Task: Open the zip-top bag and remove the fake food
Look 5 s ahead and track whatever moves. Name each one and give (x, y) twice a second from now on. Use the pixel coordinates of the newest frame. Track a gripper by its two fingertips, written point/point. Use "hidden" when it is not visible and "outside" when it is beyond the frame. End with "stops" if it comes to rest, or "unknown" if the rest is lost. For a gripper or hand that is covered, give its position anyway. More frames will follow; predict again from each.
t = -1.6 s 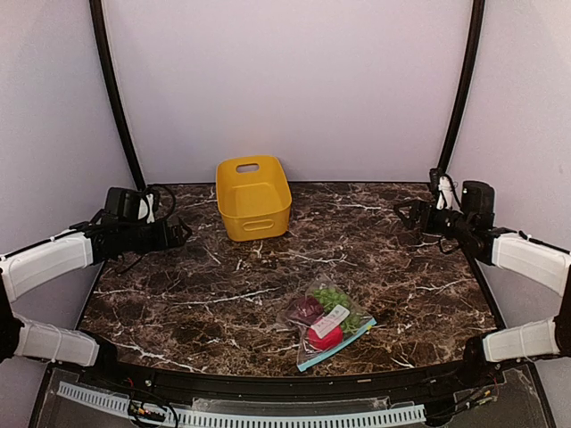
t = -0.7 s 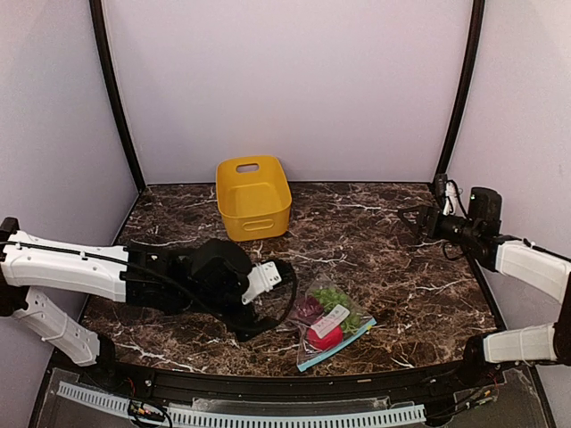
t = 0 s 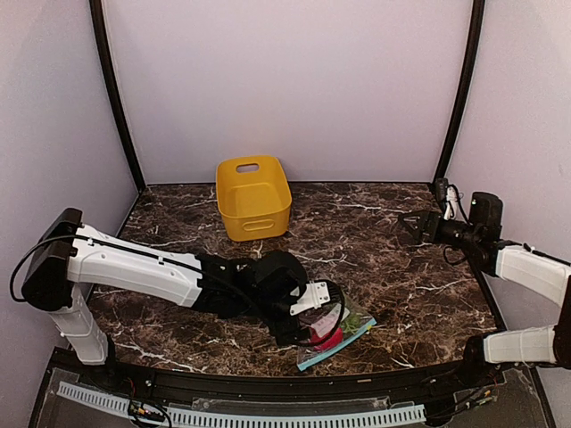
clear zip-top bag with blue seal: (325, 322) (325, 303) (326, 292) (326, 292) (328, 292) (333, 290) (318, 274) (292, 254) (281, 249) (284, 238) (277, 241)
red fake apple: (326, 335) (316, 309) (310, 293) (310, 293) (312, 294) (320, 294) (319, 277) (292, 260) (288, 248) (292, 238) (285, 240)
green fake grapes: (337, 309) (341, 301) (344, 296) (344, 296) (346, 295) (352, 294) (332, 299) (296, 285) (290, 272) (295, 262) (287, 264)
dark purple fake fruit: (305, 310) (318, 286) (326, 271) (326, 271) (326, 270) (333, 271) (312, 255) (293, 239) (264, 241) (268, 234) (256, 240)
robot's left gripper: (302, 291)/(311, 331) (282, 246)/(301, 275) (265, 245)/(288, 271) (269, 279)/(285, 289) (276, 292)/(287, 296) (284, 290)/(285, 290) (289, 245)/(289, 244) (278, 221)/(278, 221) (280, 200)/(281, 200) (279, 191)/(279, 191) (279, 189)/(279, 189)
robot's right gripper: (400, 217)/(417, 220) (401, 220)/(418, 223) (401, 226)/(417, 227) (402, 230)/(417, 231) (404, 230)/(419, 229) (400, 233)/(415, 230) (379, 247)/(395, 237) (345, 269)/(361, 249) (336, 259)/(351, 240) (321, 267)/(331, 252) (307, 263)/(312, 254)

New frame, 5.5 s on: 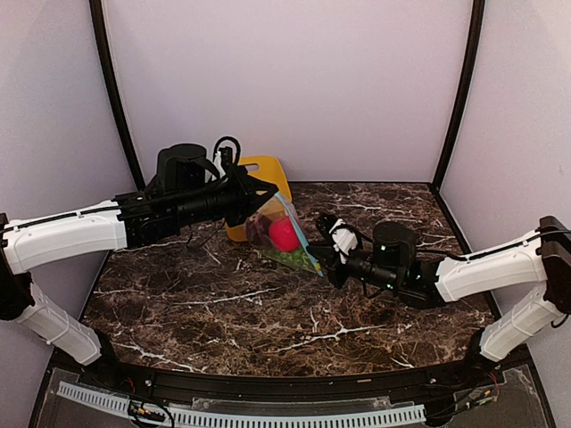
clear zip-top bag with blue seal: (280, 235) (278, 235) (281, 242) (280, 257) (283, 266) (284, 281) (282, 286) (282, 290) (283, 293) (283, 298) (284, 304)
red fake apple: (285, 234) (283, 234) (284, 242) (283, 257) (281, 266) (280, 278) (278, 281) (279, 284) (281, 286) (280, 291) (277, 297)
green fake grapes: (292, 257) (289, 257) (297, 265) (301, 280) (301, 288) (299, 300) (296, 306) (298, 312) (302, 317) stops
dark purple fake fruit: (260, 231) (256, 232) (262, 240) (261, 260) (263, 269) hidden hidden hidden hidden hidden hidden
robot's left gripper: (276, 189)/(276, 189) (276, 190)/(276, 190) (261, 196)/(269, 185) (212, 187)/(234, 202) (250, 242)/(256, 279) (270, 259)/(269, 280) (281, 265)/(278, 281) (289, 272)/(286, 285) (286, 282)/(286, 283) (281, 283)/(280, 284) (277, 281)/(277, 281)
robot's right gripper: (307, 249)/(310, 246) (306, 250)/(307, 249) (308, 257)/(309, 257) (306, 263)/(306, 262) (303, 273)/(303, 273) (299, 278)/(299, 278) (296, 284)/(297, 284) (294, 291)/(294, 291) (294, 292)/(294, 292) (308, 285)/(313, 259) (331, 300)/(336, 278)

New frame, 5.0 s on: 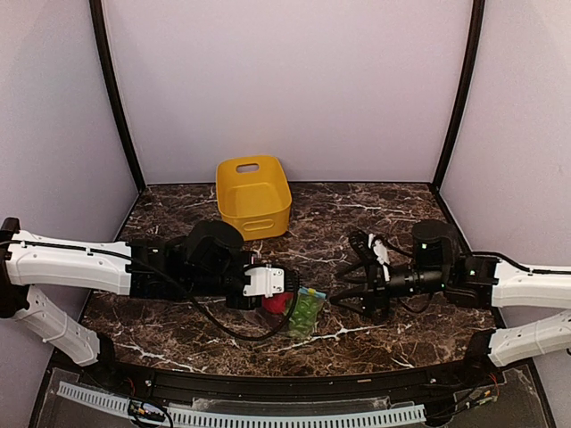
clear zip-top bag with blue seal: (284, 304) (287, 299) (287, 299) (288, 303) (288, 305) (290, 307) (291, 307) (290, 307) (290, 307) (292, 308) (297, 308)
green fake grapes: (304, 315) (308, 306) (308, 307) (308, 311) (308, 312) (309, 313) (311, 313) (311, 312) (312, 311) (315, 312) (320, 309)
dark purple fake fruit: hidden (272, 306) (273, 306) (275, 310) (277, 312) (279, 316) (282, 317) (284, 319) (285, 320) (289, 322) (295, 323)
robot's left gripper: (277, 281)/(277, 281) (279, 276)/(279, 277) (279, 278)/(279, 278) (295, 271)/(294, 295) (318, 284)/(316, 299) (319, 279)/(318, 295) (318, 278)/(317, 290) (319, 289)/(319, 294) (319, 286)/(319, 295) (321, 288)/(320, 293) (300, 284)/(300, 287)
robot's right gripper: (331, 300)/(336, 278) (319, 301)/(322, 291) (319, 292)/(320, 291) (318, 292)/(318, 292) (317, 292)/(317, 292) (319, 292)/(319, 291) (321, 293)/(322, 293) (322, 293)/(322, 293) (323, 293)/(323, 293) (323, 293)/(323, 293) (330, 290)/(330, 290)

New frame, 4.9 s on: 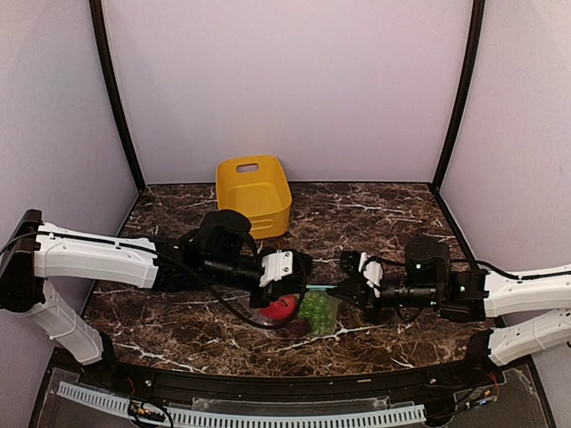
clear zip-top bag with blue seal: (294, 310) (307, 301) (320, 293) (322, 295) (316, 299) (325, 297) (324, 302) stops
red fake apple: (278, 304) (289, 294) (304, 288) (311, 295) (299, 300) (307, 300) (305, 288) stops
green fake grapes: (318, 312) (328, 301) (342, 292) (350, 293) (339, 297) (346, 298) (337, 312) stops
dark purple fake fruit: (294, 325) (302, 316) (317, 309) (331, 309) (321, 314) (329, 315) (311, 312) (310, 309) stops
robot's left gripper: (306, 285)/(306, 288) (276, 274)/(277, 277) (261, 274)/(262, 277) (254, 268)/(257, 286) (272, 271)/(273, 302) (290, 294)/(290, 297) (301, 271)/(301, 272) (306, 270)/(306, 271) stops
robot's right gripper: (328, 291)/(328, 291) (348, 272)/(348, 272) (360, 266)/(360, 266) (353, 273)/(353, 272) (345, 278)/(345, 277) (347, 277)/(348, 274) (343, 264)/(352, 240) (328, 274)/(333, 264) (322, 275)/(326, 267) stops

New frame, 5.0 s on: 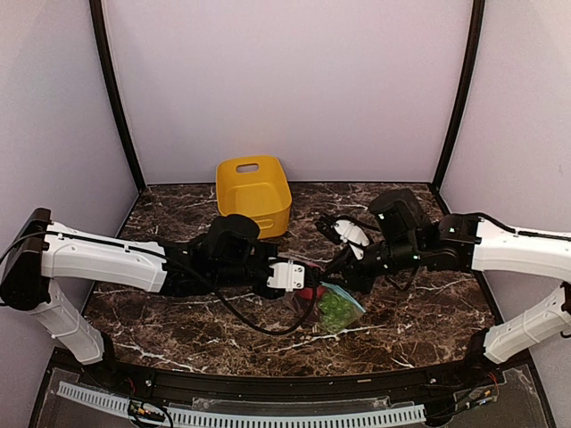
clear zip-top bag with blue seal: (323, 301) (323, 301) (326, 300) (326, 300) (326, 300) (326, 294) (328, 281) (323, 282) stops
green fake grapes: (336, 309) (337, 309) (338, 309) (338, 309) (338, 308) (340, 302) (344, 291) (336, 293) (331, 297) stops
dark purple fake fruit: (308, 307) (308, 307) (310, 307) (310, 307) (310, 307) (315, 299) (328, 282) stops
robot's left gripper: (304, 268)/(304, 269) (303, 269)/(303, 270) (304, 269)/(304, 269) (304, 268)/(304, 269) (304, 268)/(304, 268) (305, 267)/(305, 268) (300, 233)/(304, 255) (271, 253)/(279, 275) (288, 274)/(296, 300) (295, 268)/(307, 297) (290, 262)/(308, 295)
robot's right gripper: (322, 278)/(327, 271) (323, 277)/(327, 271) (328, 271)/(331, 267) (326, 279)/(329, 274) (323, 273)/(326, 268) (324, 272)/(324, 272) (341, 244)/(342, 244) (315, 263)/(316, 263) (301, 267)/(302, 267) stops

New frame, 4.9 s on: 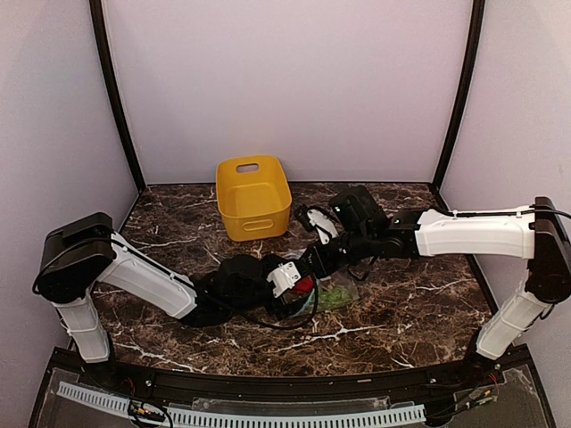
clear zip-top bag with blue seal: (320, 285) (325, 286) (327, 288) (326, 289) (326, 291) (332, 295) stops
red fake apple: (300, 281) (302, 280) (303, 281) (302, 284) (303, 289) (305, 293) (308, 293) (310, 292) (310, 288) stops
green fake grapes: (330, 299) (336, 299) (337, 304) (335, 305) (336, 307) (344, 311) stops
dark purple fake fruit: (330, 282) (335, 283) (342, 286) (342, 286) (344, 288) (349, 292) (350, 293) stops
robot's left gripper: (290, 262)/(308, 295) (293, 263)/(312, 297) (298, 268)/(311, 293) (297, 267)/(309, 302) (305, 271)/(310, 310) (303, 285)/(306, 318) (299, 272)/(309, 307) (307, 268)/(322, 299) (301, 267)/(323, 290) (307, 270)/(327, 288) (312, 275)/(323, 284)
robot's right gripper: (298, 265)/(298, 265) (298, 266)/(299, 266) (300, 265)/(300, 265) (299, 268)/(299, 268) (299, 273)/(299, 272) (302, 278)/(302, 278) (306, 282)/(307, 282) (306, 278)/(306, 278) stops

